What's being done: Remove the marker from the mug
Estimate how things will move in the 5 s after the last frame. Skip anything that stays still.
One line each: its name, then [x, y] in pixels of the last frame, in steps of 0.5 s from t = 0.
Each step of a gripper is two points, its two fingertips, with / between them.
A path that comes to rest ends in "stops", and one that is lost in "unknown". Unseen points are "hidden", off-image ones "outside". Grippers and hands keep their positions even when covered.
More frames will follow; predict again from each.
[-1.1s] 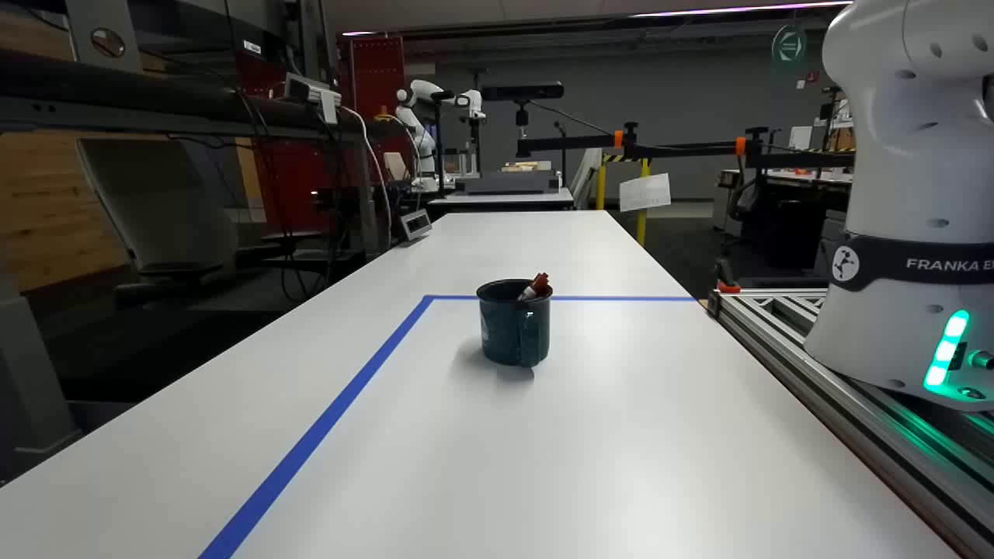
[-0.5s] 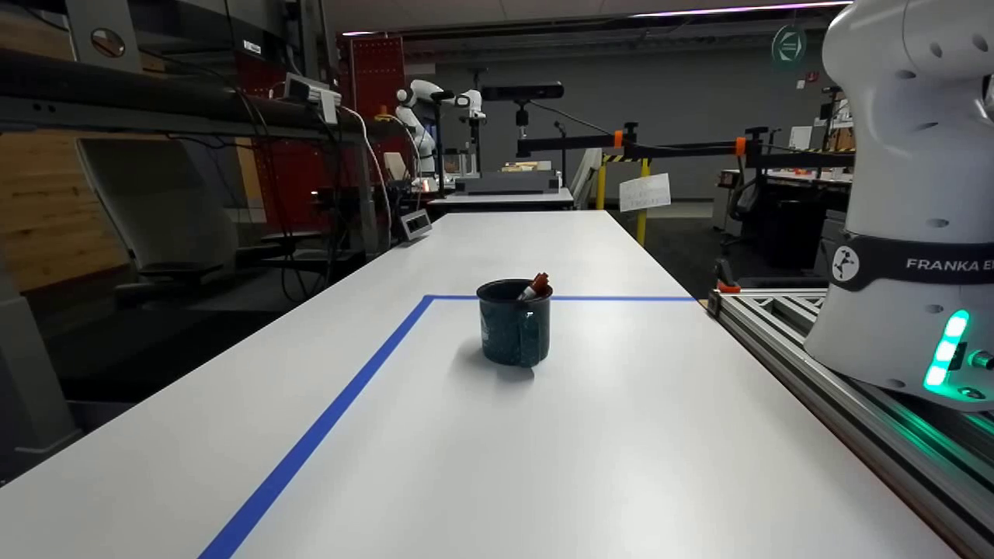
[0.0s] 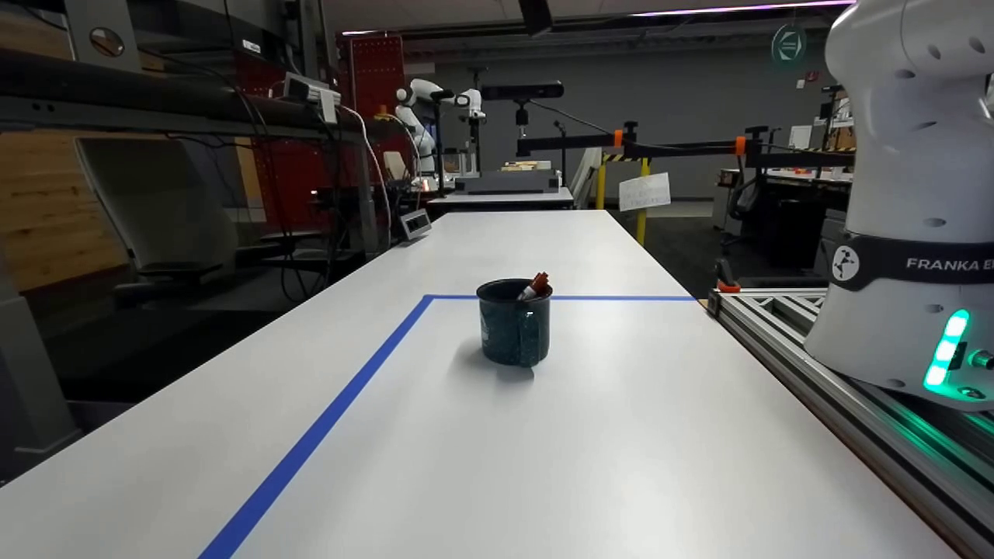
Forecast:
marker with red cap: [516, 304] [516, 304] [516, 304] [516, 304] [516, 304] [516, 304] [516, 304] [516, 304] [516, 304] [517, 304] [506, 276]
gripper: [541, 37]/[512, 4] [542, 118]/[522, 129] [538, 140]/[537, 146] [524, 190]/[527, 203] [509, 236]/[514, 254] [515, 258]/[519, 268] [524, 268]/[529, 277] [523, 273]/[530, 281] [518, 287]/[526, 295] [521, 299]/[529, 307] [508, 275]/[512, 279]

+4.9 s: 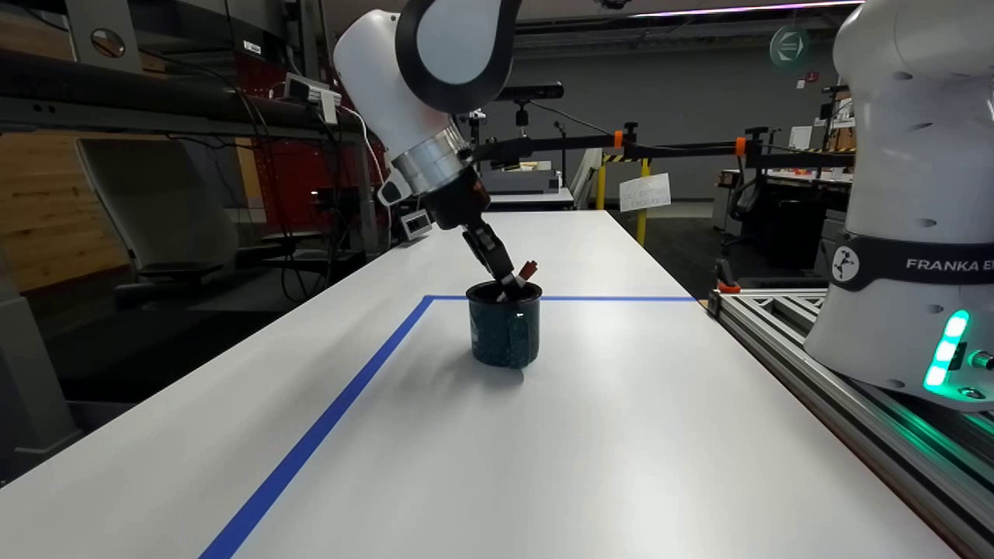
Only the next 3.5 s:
marker with red cap: [505, 292] [508, 234] [513, 238] [519, 272] [525, 307] [531, 315] stops
gripper: [511, 289]/[515, 293] [510, 224]/[513, 227] [528, 225]/[526, 229] [529, 285]/[525, 290] [538, 308]/[533, 314] [539, 299]/[526, 314] [531, 213]/[515, 235] [505, 185]/[500, 205]

